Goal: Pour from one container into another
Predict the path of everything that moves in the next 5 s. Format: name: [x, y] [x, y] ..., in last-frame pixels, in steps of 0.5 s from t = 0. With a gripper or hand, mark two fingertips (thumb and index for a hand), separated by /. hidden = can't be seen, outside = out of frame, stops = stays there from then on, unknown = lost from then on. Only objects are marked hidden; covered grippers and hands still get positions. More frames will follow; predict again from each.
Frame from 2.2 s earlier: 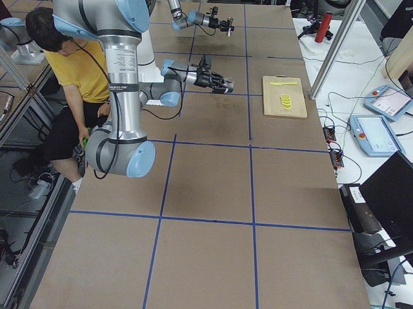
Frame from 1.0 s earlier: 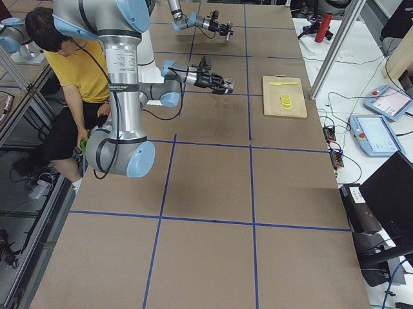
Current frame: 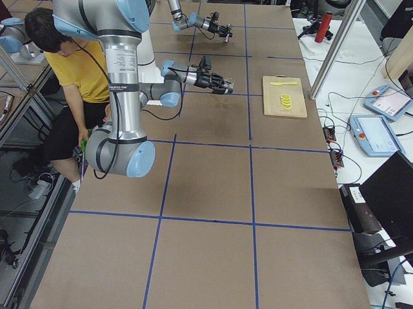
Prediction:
small clear glass cup: [228, 84] [228, 84] [228, 84] [228, 84] [228, 84] [228, 84] [230, 88] [234, 93] [240, 101] [235, 109] [229, 118]
hand (person's right) on the left: [86, 140]/[81, 148] [87, 139]/[82, 148] [87, 139]/[83, 148] [88, 139]/[83, 147] [87, 139]/[82, 147] [87, 140]/[82, 147] [87, 139]/[82, 147] [88, 139]/[83, 147] [88, 138]/[83, 146] [87, 136]/[81, 142] [86, 134]/[80, 139]
robot's left gripper: [229, 39]/[229, 40] [229, 38]/[228, 41] [227, 36]/[226, 42] [224, 36]/[223, 41] [219, 33]/[217, 37] [214, 23]/[212, 28] [213, 19]/[211, 24] [221, 19]/[219, 24] [236, 14]/[233, 20] [243, 10]/[241, 17] [244, 10]/[242, 16]
robot's right gripper: [231, 86]/[232, 92] [231, 86]/[232, 92] [231, 86]/[232, 92] [231, 86]/[232, 91] [231, 85]/[233, 91] [231, 85]/[233, 91] [232, 89]/[234, 94] [237, 95]/[238, 101] [242, 102]/[244, 108] [246, 115]/[248, 121] [239, 119]/[239, 126]

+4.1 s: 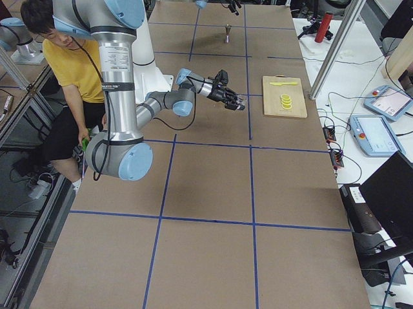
small clear glass cup: [241, 102] [234, 110] [228, 119] [223, 127] [221, 130] [218, 133] [217, 135] stops
green-handled reacher tool: [84, 166] [83, 165] [82, 164] [81, 163] [80, 158] [79, 154] [77, 154] [75, 156] [64, 155] [52, 154] [40, 153]
hand (person's right) on the left: [88, 138]/[83, 145] [87, 136]/[81, 142] [86, 134]/[79, 139] [84, 131]/[78, 135] [84, 126]/[78, 129] [83, 120]/[78, 123] [84, 118]/[77, 122] [84, 118]/[77, 122] [82, 117]/[75, 121] [80, 115]/[73, 120] [78, 113]/[71, 119]
robot's left gripper: [237, 13]/[235, 20] [243, 10]/[241, 17] stops
robot's right gripper: [243, 104]/[244, 109] [247, 116]/[248, 123] [237, 120]/[238, 127] [226, 126]/[226, 132] [222, 131]/[223, 138] [220, 133]/[221, 139] [219, 134]/[220, 140] [217, 131]/[218, 141] [214, 128]/[215, 140] [207, 128]/[209, 141] [206, 124]/[208, 138]

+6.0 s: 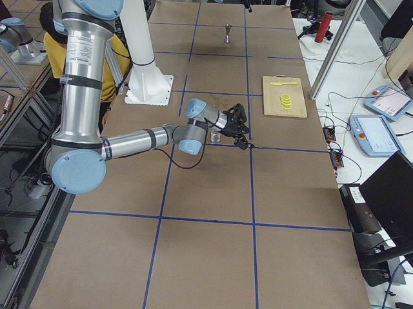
green-handled reacher tool: hidden hidden hidden [44, 144] [40, 146] [44, 144] [47, 142] [48, 142] [48, 142] [51, 156] [56, 180]
robot's left gripper: [250, 10]/[247, 17] [252, 1]/[250, 7] outside/[244, 4] outside/[237, 4] outside/[233, 3] outside/[231, 5] stops
robot's right gripper: [249, 132]/[253, 147] [264, 154]/[267, 172] [249, 199]/[256, 221] [238, 202]/[249, 225] [226, 214]/[237, 236] [229, 214]/[238, 237] [236, 200]/[243, 223] [234, 189]/[240, 211] [228, 184]/[234, 205] [227, 183]/[233, 203] [224, 183]/[230, 204]

